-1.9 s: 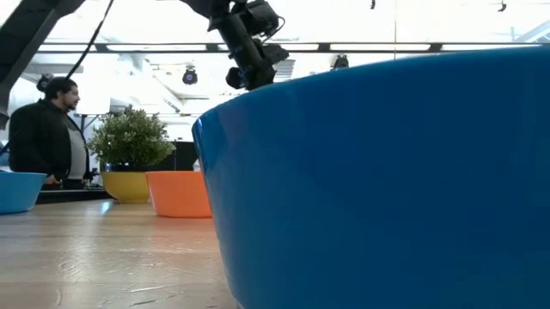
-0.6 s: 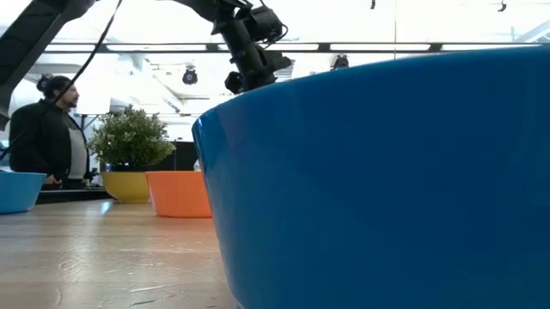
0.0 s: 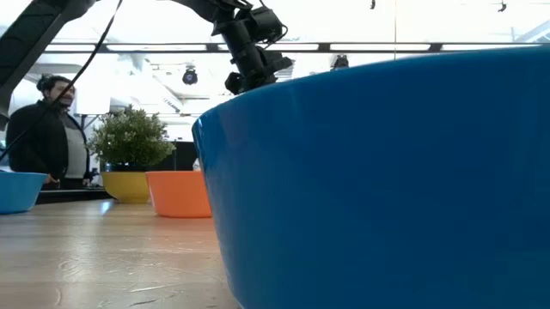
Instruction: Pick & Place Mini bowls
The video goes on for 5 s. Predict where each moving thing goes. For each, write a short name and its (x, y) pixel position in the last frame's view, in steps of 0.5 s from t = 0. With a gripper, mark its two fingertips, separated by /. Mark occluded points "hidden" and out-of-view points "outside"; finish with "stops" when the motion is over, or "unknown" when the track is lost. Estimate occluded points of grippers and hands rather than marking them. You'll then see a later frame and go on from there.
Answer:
robot's left gripper: (272, 111)/(272, 111) (272, 112)/(272, 112) (270, 110)/(274, 109) (251, 104)/(254, 103) (241, 118)/(241, 118) (256, 123)/(256, 123) (266, 122)/(266, 122) (254, 117)/(254, 117) (244, 58)/(244, 58) (202, 57)/(202, 57) (192, 46)/(192, 46)

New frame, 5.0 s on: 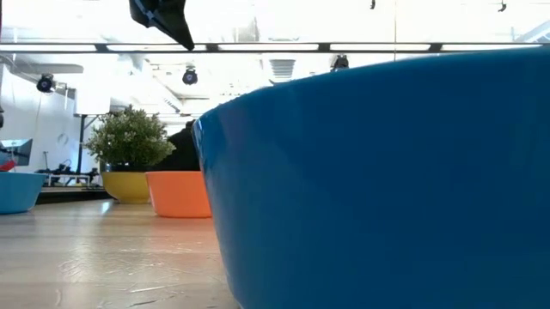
robot's left gripper: (192, 46)/(192, 46) (192, 46)/(192, 46) (192, 46)/(192, 46) (193, 46)/(193, 46) (193, 46)/(193, 46) (167, 81)/(167, 81) (153, 104)/(155, 104) (148, 127)/(153, 127) (146, 152)/(151, 152) (148, 158)/(152, 158) (148, 165)/(152, 166)

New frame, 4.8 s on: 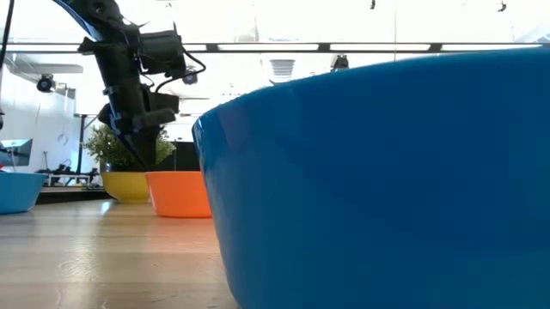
yellow mini bowl: (134, 186) (134, 186) (134, 186) (135, 185) (136, 182) (137, 180) (142, 175) (146, 172) (159, 148) (185, 119) (215, 105)
robot's left gripper: (148, 165)/(152, 166) (146, 170)/(150, 171) (143, 175)/(147, 176) (132, 186)/(136, 188) (135, 185)/(135, 186) (143, 181)/(143, 181) (159, 169)/(159, 169) (159, 169)/(159, 169) (173, 142)/(173, 142) (193, 110)/(193, 110) (224, 95)/(224, 95)

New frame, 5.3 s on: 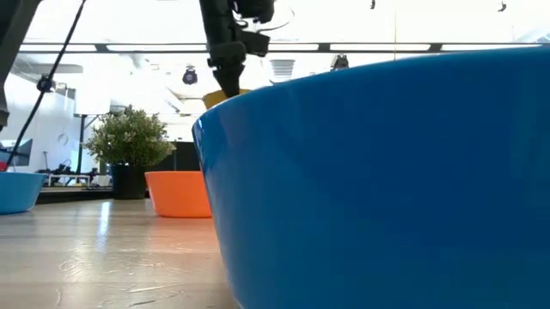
robot's left gripper: (236, 107)/(236, 107) (244, 113)/(244, 113) (247, 114)/(246, 114) (246, 114)/(246, 114) (246, 114)/(246, 114) (250, 113)/(250, 113) (250, 113)/(250, 113) (253, 107)/(253, 107) (256, 103)/(256, 103) (257, 100)/(257, 100) (265, 85)/(266, 84)

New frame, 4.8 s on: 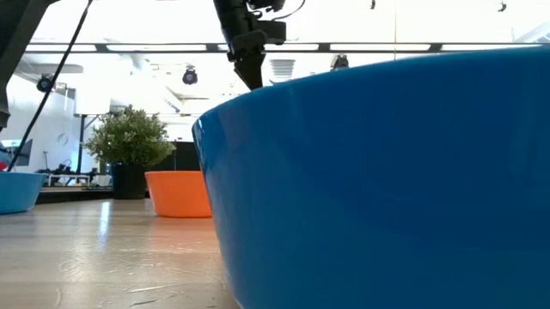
robot's left gripper: (260, 95)/(260, 95) (266, 66)/(266, 67) (260, 11)/(260, 11) outside (229, 12)/(229, 12) (217, 19)/(217, 19) (214, 23)/(214, 23) (212, 36)/(212, 36) (210, 40)/(210, 40) stops
robot's right gripper: outside outside outside (402, 8)/(397, 19) (463, 53)/(452, 64) (411, 115)/(410, 122) (373, 153)/(374, 155) (376, 154)/(376, 155) (407, 189)/(404, 188) (393, 196)/(390, 197) (365, 186)/(363, 188)

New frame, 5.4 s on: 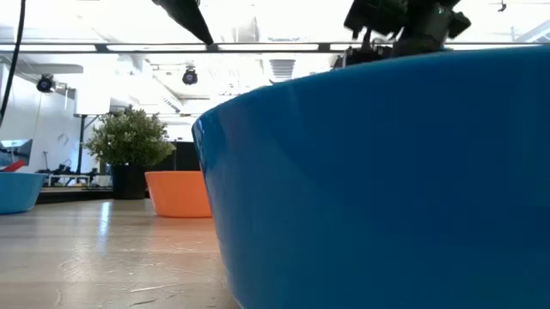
robot's left gripper: (210, 40)/(210, 40) (216, 44)/(216, 44) (225, 43)/(225, 41) (233, 60)/(234, 57) (246, 86)/(249, 83) (260, 123)/(272, 115) (261, 151)/(274, 144) (269, 169)/(282, 163) (275, 180)/(288, 174) (275, 186)/(285, 182) (282, 181)/(283, 181)
robot's right gripper: (368, 166)/(365, 169) (376, 62)/(372, 71) (386, 43)/(382, 53) (389, 53)/(384, 62) (390, 54)/(385, 63) stops

